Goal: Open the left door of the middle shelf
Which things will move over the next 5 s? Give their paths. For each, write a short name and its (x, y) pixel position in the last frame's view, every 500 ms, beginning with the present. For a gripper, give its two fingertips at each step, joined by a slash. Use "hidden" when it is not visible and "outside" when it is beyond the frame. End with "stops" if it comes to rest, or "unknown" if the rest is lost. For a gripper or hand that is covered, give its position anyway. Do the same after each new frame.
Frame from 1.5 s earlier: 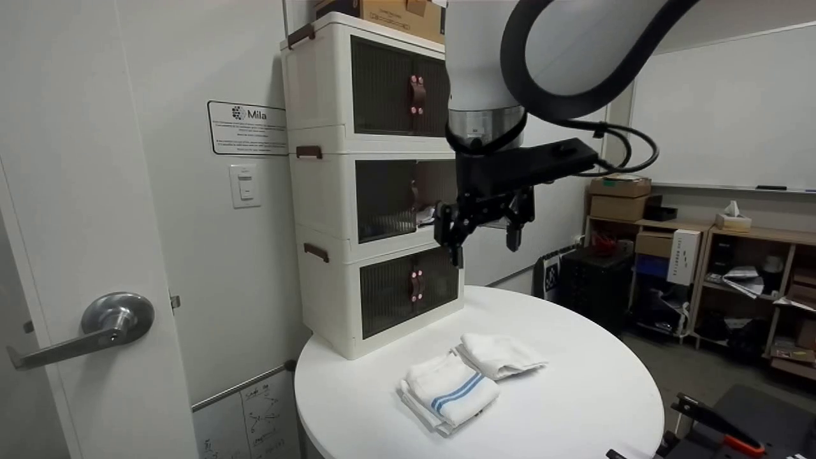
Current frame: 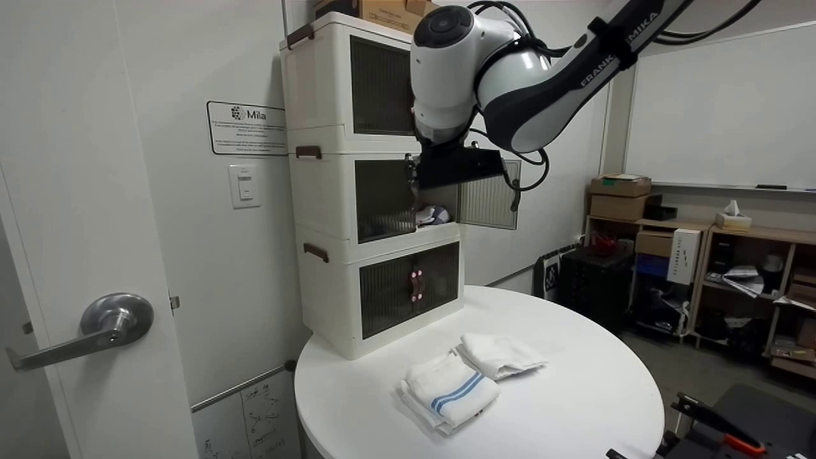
gripper: (460, 179)/(420, 186) (458, 164)/(419, 169) (451, 203)/(417, 207) (444, 204)/(411, 204) (439, 205)/(408, 203) (438, 200)/(408, 197) (427, 199)/(415, 198) (420, 201)/(417, 201) (423, 206)/(419, 205) (417, 228)/(396, 226) (426, 220)/(390, 220)

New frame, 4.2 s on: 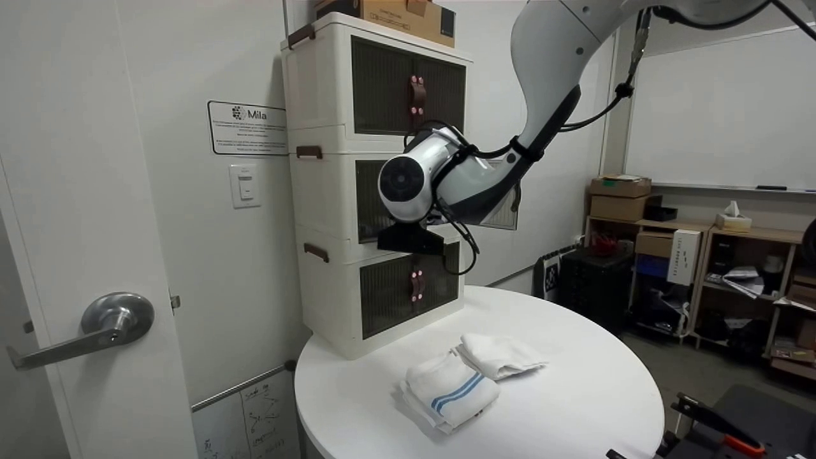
gripper: (419, 216)/(410, 215) (415, 229)/(386, 225) (425, 205)/(391, 210) (404, 177)/(371, 184) (410, 147)/(375, 147) (415, 151)/(380, 153) (413, 156)/(379, 157) (430, 142)/(403, 150) (433, 140)/(418, 153) (415, 150)/(410, 165) (410, 154)/(409, 167)

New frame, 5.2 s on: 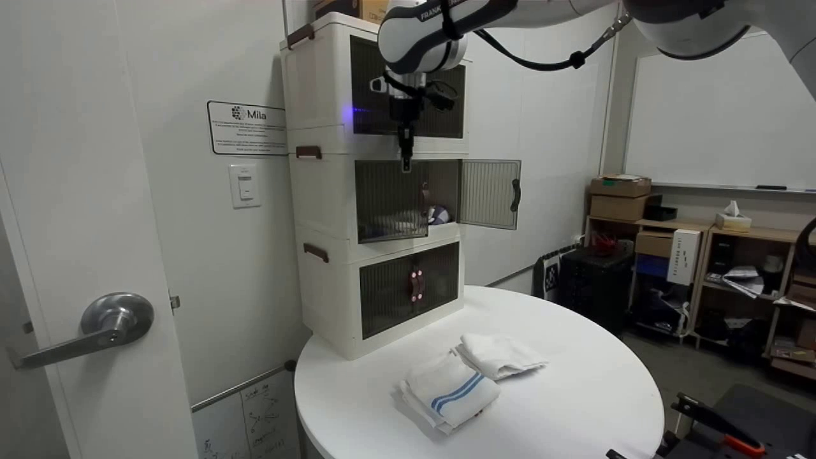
translucent cabinet door with brown handle: (393, 200) (394, 201) (395, 202) (393, 203) (382, 206) (374, 208) stops
gripper: (406, 161)/(407, 172) (402, 176)/(406, 186) (393, 173)/(394, 183) (391, 170)/(383, 180) (385, 172)/(369, 182) (377, 172)/(351, 182) (390, 156)/(361, 163) (411, 109)/(383, 106) (453, 124)/(429, 124) (452, 180)/(433, 185) (455, 190)/(443, 200)

